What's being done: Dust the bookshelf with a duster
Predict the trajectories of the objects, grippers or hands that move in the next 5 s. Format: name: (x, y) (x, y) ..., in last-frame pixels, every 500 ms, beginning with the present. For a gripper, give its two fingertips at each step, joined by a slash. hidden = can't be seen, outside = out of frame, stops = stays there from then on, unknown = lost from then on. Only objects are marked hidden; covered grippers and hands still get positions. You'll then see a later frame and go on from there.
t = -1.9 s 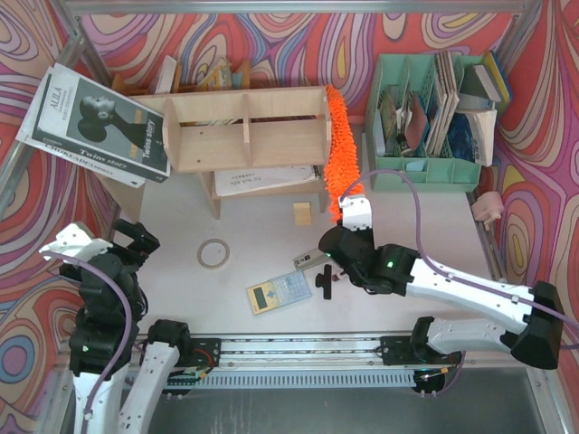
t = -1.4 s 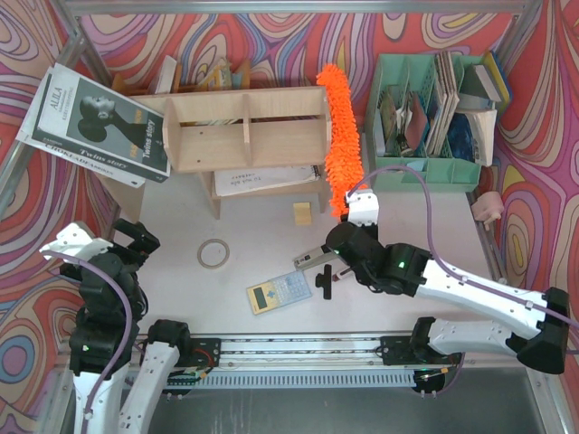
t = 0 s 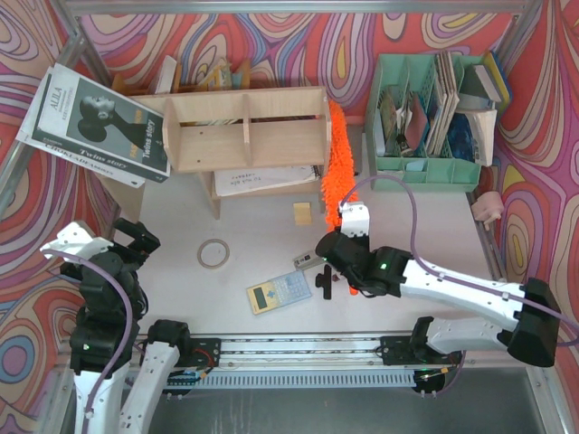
orange fluffy duster: (340, 188) (339, 196) (342, 175) (338, 209) (341, 180) (338, 207) (339, 205) (338, 210) (339, 200) (341, 187) (346, 186)
robot's right gripper: (342, 247)/(350, 246) (343, 244)/(351, 243) (342, 241)/(350, 240) (342, 264)/(350, 263) (342, 239)/(351, 238) (343, 267)/(350, 266) (341, 243)/(350, 242) (342, 268)/(350, 266) (340, 234)/(349, 233) (341, 252)/(350, 251) (342, 270)/(350, 269)

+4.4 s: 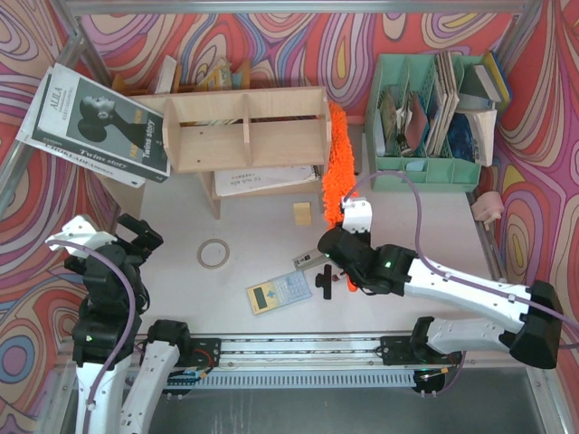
orange fluffy duster: (340, 187) (346, 186) (351, 185) (341, 141) (286, 146) (244, 168) (224, 187) (218, 187) (186, 197) (164, 221) (147, 248)
robot's left gripper: (111, 244)/(143, 220) (115, 242)/(147, 219) (119, 241)/(151, 219) (137, 231)/(170, 213) (152, 202)/(178, 181) (188, 179)/(211, 161) (204, 172)/(226, 156) (216, 170)/(226, 164) (204, 178)/(208, 174) (151, 199)/(154, 195) (126, 239)/(127, 234)
robot's right gripper: (340, 243)/(349, 242) (342, 271)/(350, 270) (348, 244)/(357, 244) (355, 214)/(364, 213) (321, 222)/(329, 216) (303, 236)/(309, 229) (292, 248)/(297, 240) (291, 251)/(296, 243) (289, 255)/(295, 243) (296, 241)/(309, 223) (295, 234)/(310, 218)

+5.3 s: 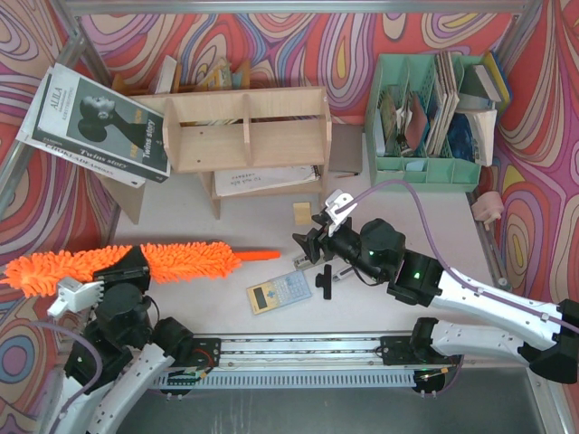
orange fluffy duster: (136, 265) (172, 263) (186, 251) (194, 244) (199, 243) (203, 250) stops
robot's left gripper: (136, 251)/(137, 246) (165, 254)/(166, 249) (178, 245)/(177, 240) (187, 237)/(187, 232) (190, 236)/(189, 231) (182, 248)/(183, 221) (161, 239)/(172, 213) (148, 236)/(167, 211) (155, 228)/(185, 214) stops
robot's right gripper: (294, 234)/(309, 218) (294, 236)/(309, 221) (294, 239)/(310, 226) (298, 237)/(314, 225) (308, 229)/(327, 220) (311, 228)/(331, 219) (316, 224)/(339, 215) (319, 218)/(355, 209) (322, 212)/(358, 205) (351, 201)/(387, 201) (382, 203)/(414, 209)

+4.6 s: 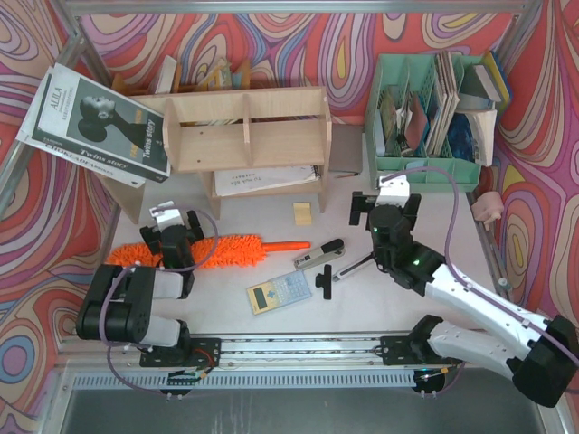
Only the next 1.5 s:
robot's right gripper: (361, 201)/(396, 202) (386, 209)/(417, 215) (383, 216)/(413, 219) (379, 213)/(408, 213)

